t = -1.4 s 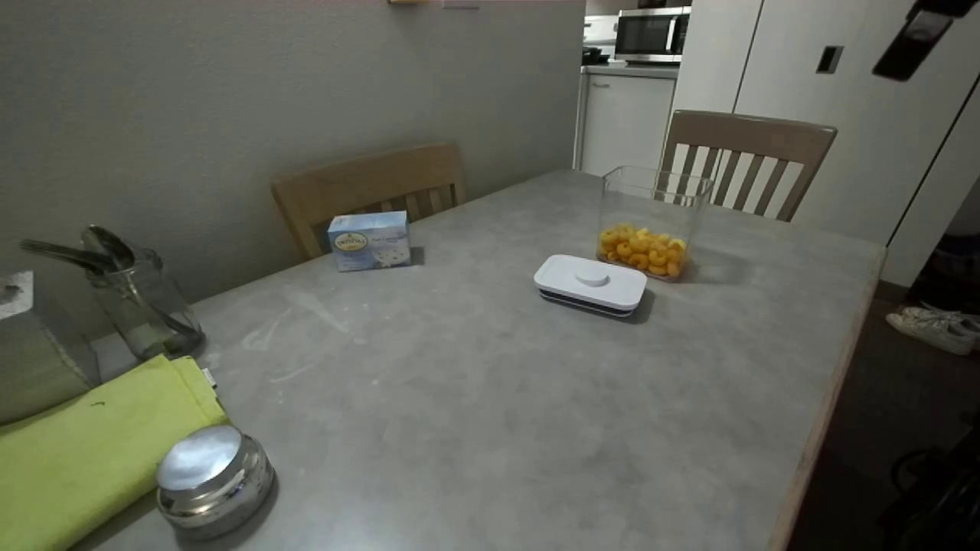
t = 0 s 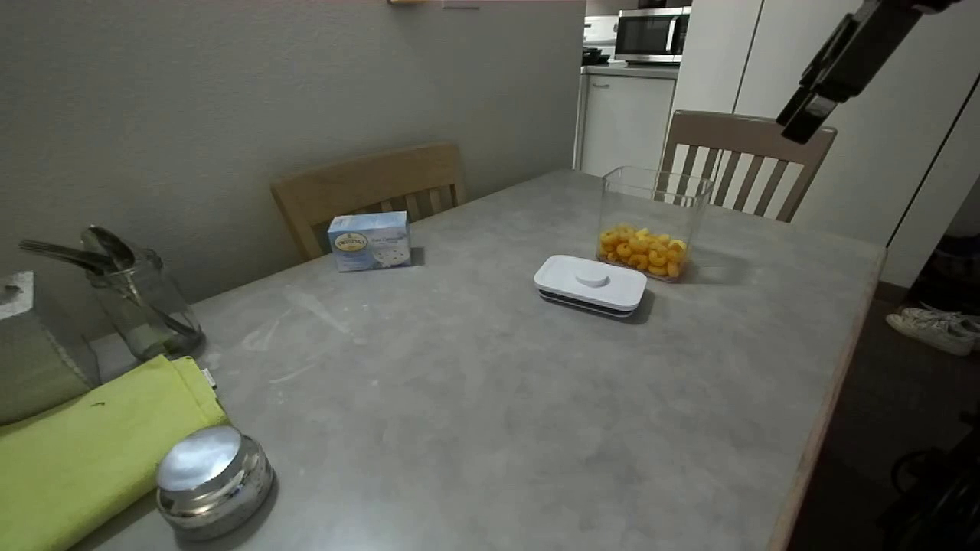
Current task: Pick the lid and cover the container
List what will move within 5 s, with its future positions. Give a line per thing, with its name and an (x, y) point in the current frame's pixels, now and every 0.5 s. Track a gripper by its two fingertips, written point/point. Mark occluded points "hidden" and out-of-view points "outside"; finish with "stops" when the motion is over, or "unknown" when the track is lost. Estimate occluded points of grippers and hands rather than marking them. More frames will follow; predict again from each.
gripper: (784, 124)/(791, 139) (740, 126)/(759, 142) (727, 125)/(745, 142) (693, 144)/(708, 165) (648, 173)/(665, 194) (626, 202)/(643, 226) (630, 202)/(639, 227) (635, 207)/(632, 237) (621, 234)/(617, 266) (606, 255)/(601, 287) (584, 250)/(578, 282)

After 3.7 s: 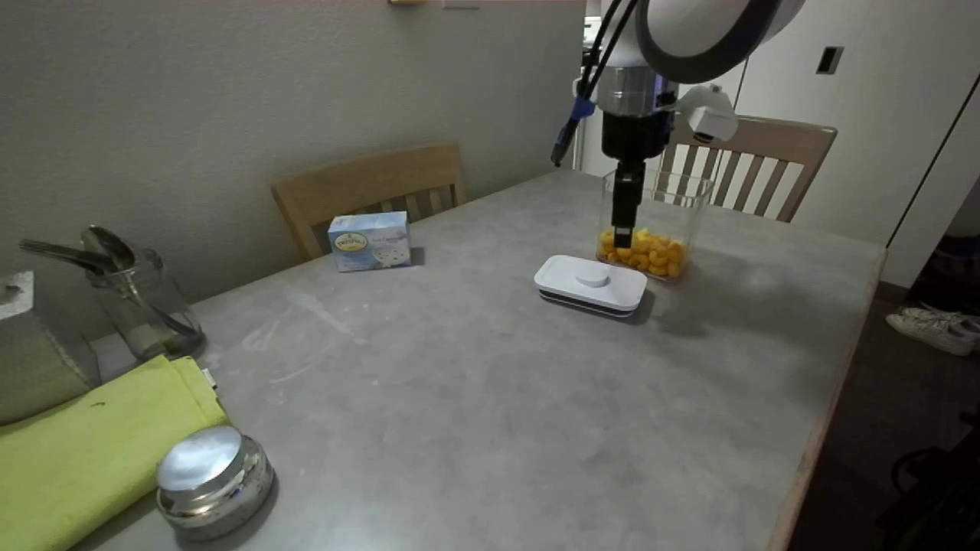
gripper: (626, 214)/(622, 245) (615, 250)/(611, 282) (597, 252)/(592, 284) (577, 253)/(567, 283) (582, 248)/(566, 274) (595, 251)/(577, 276) (601, 256)/(582, 279) (607, 260)/(590, 282) (607, 268)/(595, 284) stops

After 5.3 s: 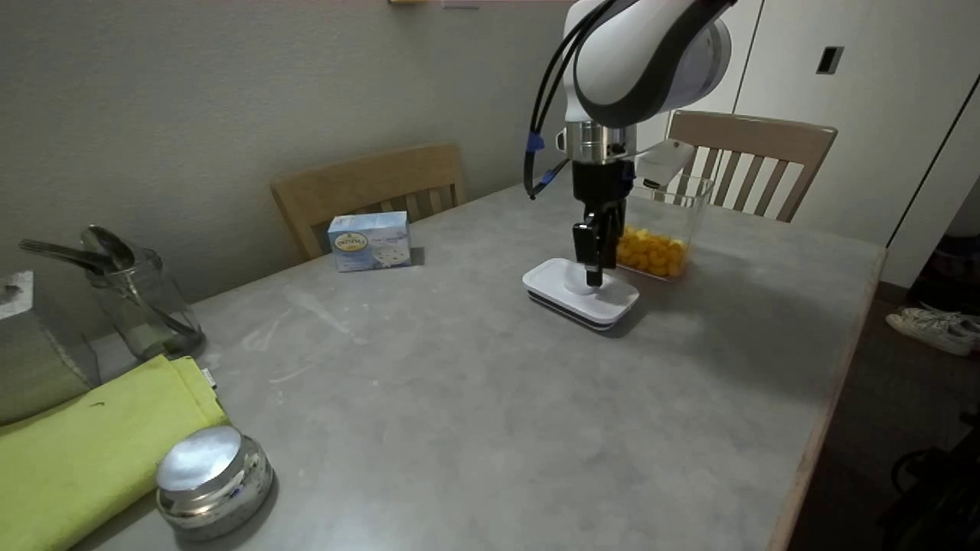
white rectangular lid: (580, 292) (581, 293) (581, 293) (582, 294) (582, 293) (582, 292) (582, 290) (582, 284) (579, 240) (590, 168) (621, 133)
gripper: (607, 268)/(595, 283) (609, 258)/(591, 282) (608, 258)/(587, 281) (598, 257)/(570, 280) (601, 267)/(569, 290) (596, 272)/(568, 291) (588, 273)/(569, 286) (586, 270)/(572, 284) (579, 225)/(573, 240) (586, 151)/(588, 164) (614, 108)/(629, 116)

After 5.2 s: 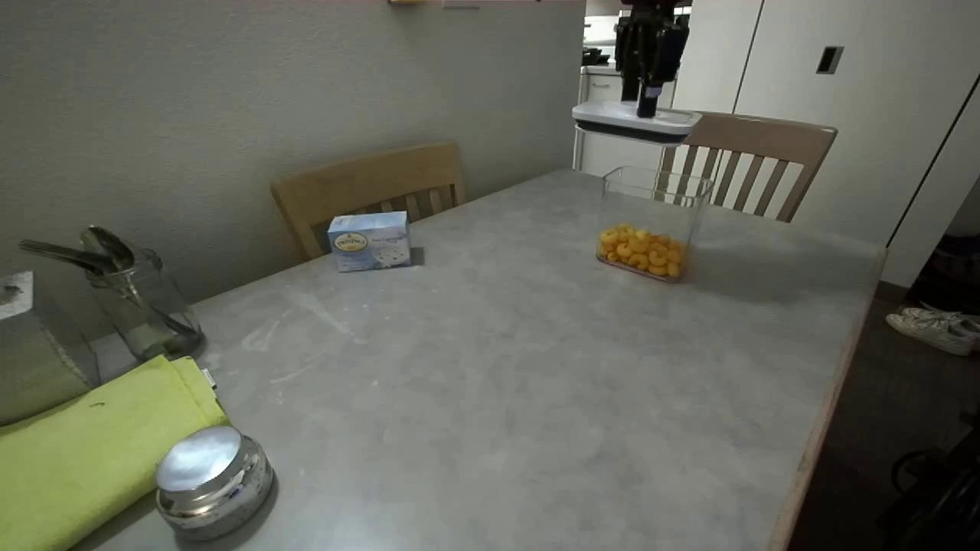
white rectangular lid: (635, 122) (655, 138) (654, 165) (658, 175) (660, 182) (660, 184) (660, 184) (659, 183) stops
gripper: (630, 107)/(646, 116) (649, 124)/(663, 132) (648, 151)/(661, 161) (653, 157)/(667, 167) (654, 171)/(669, 182) (647, 150)/(668, 168) (657, 140)/(660, 151) (666, 164)/(665, 165) (665, 177)/(664, 178) (659, 177)/(659, 177) (641, 151)/(641, 151)

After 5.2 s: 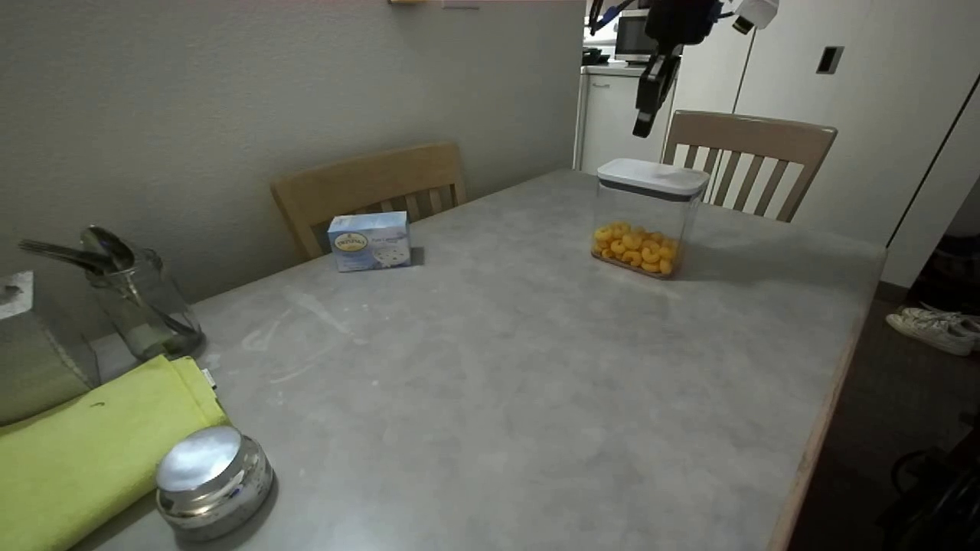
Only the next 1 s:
gripper: (641, 134)/(640, 135) (661, 109)/(649, 119) (664, 101)/(642, 117)

